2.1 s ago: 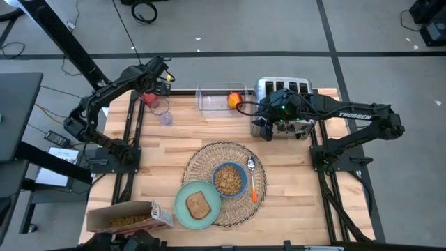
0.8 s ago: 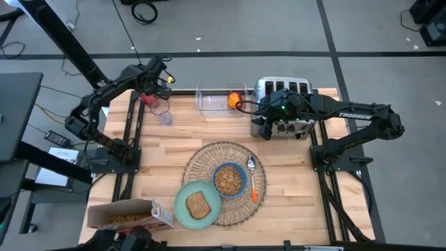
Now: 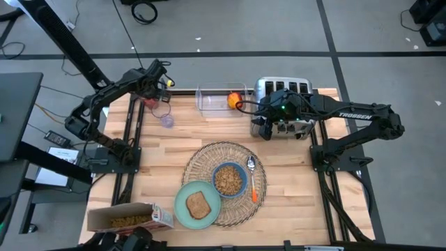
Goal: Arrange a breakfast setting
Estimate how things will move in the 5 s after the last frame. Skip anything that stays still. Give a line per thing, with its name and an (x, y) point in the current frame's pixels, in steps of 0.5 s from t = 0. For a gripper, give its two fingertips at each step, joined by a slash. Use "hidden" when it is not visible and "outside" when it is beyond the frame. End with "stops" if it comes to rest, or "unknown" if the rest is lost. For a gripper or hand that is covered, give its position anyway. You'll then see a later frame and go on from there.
red translucent cup: (150, 100) (150, 95) (151, 91) (175, 96) (202, 111) (220, 128) (224, 134) stops
robot's left gripper: (152, 96)/(155, 97) (154, 93)/(155, 93) (156, 90)/(157, 90) (175, 84)/(176, 85) (199, 108)/(200, 109) (215, 137)/(216, 138) (218, 141)/(218, 141) (219, 142)/(220, 143) stops
robot's right gripper: (250, 122)/(253, 115) (250, 122)/(253, 115) (251, 121)/(253, 114) (252, 118)/(254, 110) (265, 128)/(266, 112) (239, 145)/(240, 124) (223, 149)/(223, 129) (224, 152)/(223, 133) stops

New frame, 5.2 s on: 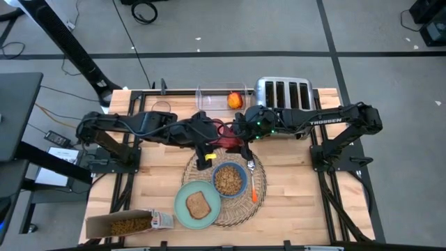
red translucent cup: (225, 135) (227, 126) (243, 142) (256, 143) (270, 143) (272, 144) (274, 145) (273, 144) (271, 142) stops
robot's left gripper: (221, 140)/(222, 146) (202, 121)/(205, 132) (196, 115)/(200, 126) (213, 129)/(217, 140) (219, 139)/(224, 147) (220, 137)/(225, 145) (219, 139)/(224, 148) (219, 144)/(223, 154) stops
robot's right gripper: (225, 152)/(223, 136) (228, 146)/(227, 129) (242, 160)/(242, 143) (255, 162)/(258, 148) (262, 157)/(265, 144) (261, 152)/(266, 139) (260, 153)/(270, 144) (257, 149)/(269, 143) (256, 147)/(268, 142) stops

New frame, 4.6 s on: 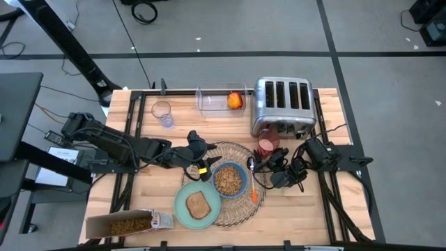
robot's right gripper: (254, 149)/(267, 142) (255, 149)/(269, 142) (256, 152)/(269, 144) (254, 152)/(267, 143) (257, 150)/(270, 141) (256, 152)/(268, 142) (254, 154)/(265, 144) (253, 154)/(263, 143) (254, 157)/(263, 147) (261, 164)/(268, 153) (279, 180)/(283, 164)

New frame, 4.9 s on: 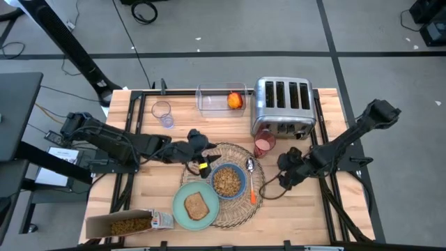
robot's left gripper: (218, 147)/(221, 156) (216, 130)/(220, 139) (201, 121)/(205, 129) (192, 126)/(196, 134) (191, 109)/(197, 117) (192, 106)/(198, 114) stops
robot's right gripper: (275, 176)/(280, 162) (282, 194)/(283, 178) (233, 143)/(242, 130) (220, 104)/(232, 96) (226, 96)/(237, 88) (230, 101)/(239, 91) (224, 97)/(232, 86) (229, 100)/(237, 90) (228, 104)/(237, 94) (224, 111)/(233, 102) (224, 105)/(237, 98)

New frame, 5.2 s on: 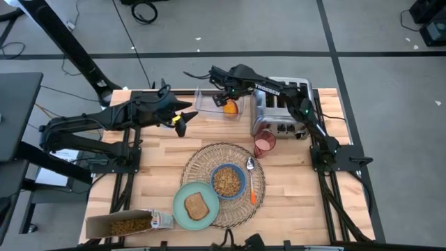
red and yellow fruit: (231, 108) (230, 108) (230, 108) (230, 108) (231, 109) (222, 102) (213, 95) (204, 90) (197, 119) (190, 148) (194, 153)
robot's left gripper: (194, 105)/(198, 113) (185, 104)/(190, 112) (183, 100)/(188, 108) (183, 98)/(188, 106) (183, 97)/(188, 105) (183, 97)/(188, 105) (181, 96)/(186, 104) (166, 93)/(169, 101) (161, 116)/(159, 126) (162, 126)/(161, 136) (172, 143)/(173, 150)
robot's right gripper: (225, 103)/(238, 97) (218, 102)/(232, 97) (221, 104)/(235, 98) (221, 109)/(234, 103) (223, 112)/(236, 106) (223, 110)/(234, 105) (216, 98)/(227, 93) (197, 92)/(207, 83) (178, 133)/(186, 118) (183, 158)/(189, 143) (189, 161)/(196, 147)

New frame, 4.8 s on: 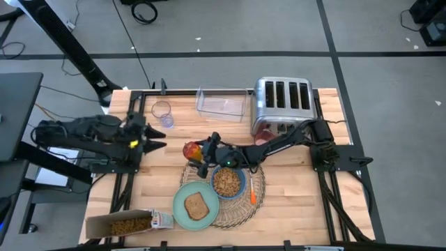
robot's left gripper: (167, 135)/(167, 143) (175, 149)/(176, 156) (179, 154)/(180, 163) (183, 153)/(183, 167) (187, 149)/(187, 163) (189, 148)/(189, 162) (189, 149)/(189, 162) (189, 147)/(189, 161) (189, 147)/(188, 161) (189, 150)/(189, 164) (189, 151)/(189, 165)
robot's right gripper: (187, 157)/(193, 143) (190, 159)/(197, 145) (194, 164)/(199, 149) (190, 164)/(192, 149) (183, 161)/(186, 144) (182, 160)/(185, 143) (183, 159)/(186, 143) (182, 158)/(185, 142) (181, 158)/(184, 141) (184, 159)/(187, 143) (187, 162)/(189, 146)

